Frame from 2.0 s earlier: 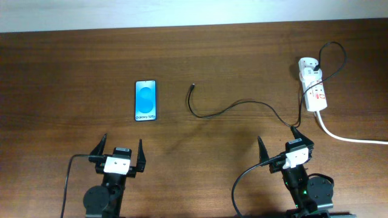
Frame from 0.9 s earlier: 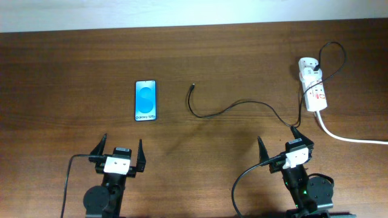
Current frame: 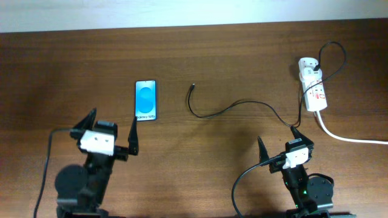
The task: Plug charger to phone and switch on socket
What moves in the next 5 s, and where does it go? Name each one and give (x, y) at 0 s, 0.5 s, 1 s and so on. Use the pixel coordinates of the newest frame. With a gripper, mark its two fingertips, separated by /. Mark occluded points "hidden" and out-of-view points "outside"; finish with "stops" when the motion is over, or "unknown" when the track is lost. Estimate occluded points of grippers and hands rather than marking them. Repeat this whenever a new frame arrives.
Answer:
blue-screen smartphone: (145, 101) (145, 101) (145, 101) (145, 101) (145, 101) (145, 101) (145, 101) (146, 98) (150, 90) (163, 93) (178, 87)
robot's left gripper: (95, 112)/(134, 118) (124, 72)/(154, 79) (125, 82)/(154, 79) (131, 96)/(158, 92) (134, 100)/(160, 99) (135, 101)/(160, 99) (135, 101)/(157, 100) (137, 96)/(157, 95) (140, 90)/(160, 83) (157, 98)/(174, 85) (175, 96)/(184, 75)

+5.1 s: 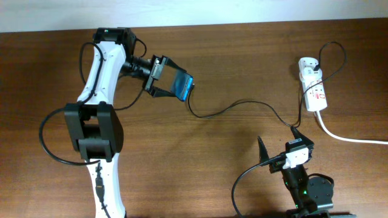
blue-screen smartphone: (181, 85) (175, 76) (175, 77) (175, 78) (173, 82) (171, 84) (182, 84) (192, 87) (198, 92) (198, 94) (236, 63)
robot's left gripper: (177, 95)/(185, 72) (172, 88)/(177, 63) (172, 88)/(176, 64) (172, 89)/(176, 65) (170, 92)/(176, 68) (164, 96)/(172, 75) (172, 92)/(183, 73) (184, 97)/(194, 77) (189, 99)/(200, 80) (195, 88)/(195, 88) (207, 71)/(228, 55)
robot's right gripper: (260, 137)/(291, 127) (260, 137)/(291, 127) (260, 137)/(291, 127) (260, 137)/(291, 127) (260, 136)/(290, 126) (255, 108)/(285, 100) (230, 84)/(246, 87) (198, 87)/(210, 92) (197, 90)/(203, 93) (202, 92)/(202, 93) (247, 62)/(248, 62)

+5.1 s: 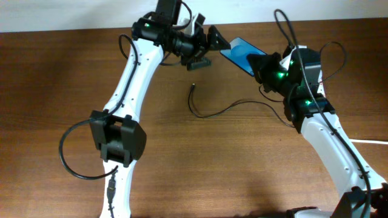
blue-screen smartphone: (244, 57) (227, 49) (205, 44) (184, 40) (162, 35) (127, 46) (129, 47) (129, 47) (132, 46) (141, 43) (165, 42)
robot's left gripper: (212, 61)/(230, 45) (214, 49)/(221, 33) (220, 47)/(225, 37) (221, 44)/(222, 43) (164, 35)/(164, 34) (128, 47)/(128, 46) (129, 48)/(129, 47) (129, 48)/(129, 47) (129, 49)/(130, 48) (137, 45)/(137, 45) (166, 36)/(166, 36)
robot's right gripper: (249, 57)/(250, 57) (228, 49)/(228, 49) (222, 49)/(222, 49) (224, 45)/(222, 50) (209, 68)/(219, 82) (189, 83)/(203, 87) (186, 91)/(196, 94) (186, 89)/(194, 92) (190, 93)/(191, 93) (198, 78)/(198, 77) (208, 99)/(208, 99)

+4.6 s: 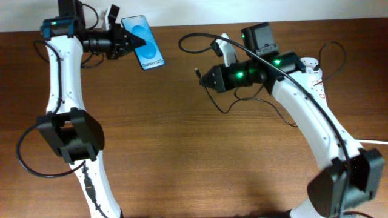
blue-screen smartphone: (143, 42) (171, 42) (193, 43) (196, 45) (198, 46) (200, 47) (200, 48) (200, 49) (186, 56) (180, 73) (178, 83)
black charger cable: (270, 103) (271, 104) (272, 105) (272, 105) (272, 105) (272, 105) (273, 105) (273, 105) (269, 106) (267, 109) (267, 110)
robot's left gripper: (144, 43)/(144, 43) (167, 36)/(167, 36) (196, 44)/(196, 44) (196, 44)/(196, 44) (198, 46)/(198, 46) (201, 48)/(202, 48) (202, 49)/(202, 49) (201, 49)/(201, 49) (187, 56)/(188, 56) (180, 74)/(181, 73) (180, 87)/(181, 86)
robot's right gripper: (201, 82)/(201, 82) (209, 101)/(209, 101) (200, 95)/(201, 95) (202, 91)/(202, 91) (202, 92)/(202, 92) (202, 92)/(203, 92) (205, 91)/(205, 91) (205, 94)/(207, 93) (199, 100)/(213, 99) (202, 104)/(218, 104) (202, 105)/(219, 105)

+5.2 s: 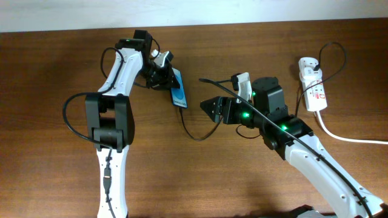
robot's left gripper: (176, 88)/(180, 87) (168, 90)/(175, 88) (164, 86)/(171, 85) (143, 41)/(154, 40) (121, 30)/(152, 30) stops
robot's right gripper: (202, 105)/(219, 105) (202, 105)/(219, 105) (203, 107)/(220, 107) (212, 106)/(235, 104) (273, 82)/(302, 88) (329, 82)/(357, 99) (355, 84)/(380, 103) (346, 86)/(365, 104) (334, 82)/(353, 98) (331, 78)/(350, 93) (324, 82)/(343, 96)

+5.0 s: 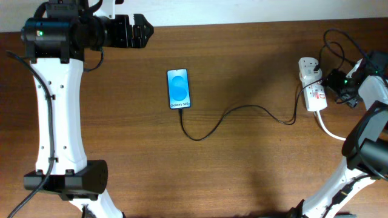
robot's right gripper: (324, 82)/(343, 96) (321, 81)/(340, 94) (321, 81)/(340, 94) (320, 81)/(339, 95) (320, 82)/(339, 95) (320, 82)/(339, 95) (318, 83)/(337, 96) (328, 84)/(349, 102) (325, 66)/(351, 80) (289, 88)/(324, 84) (284, 99)/(318, 93)

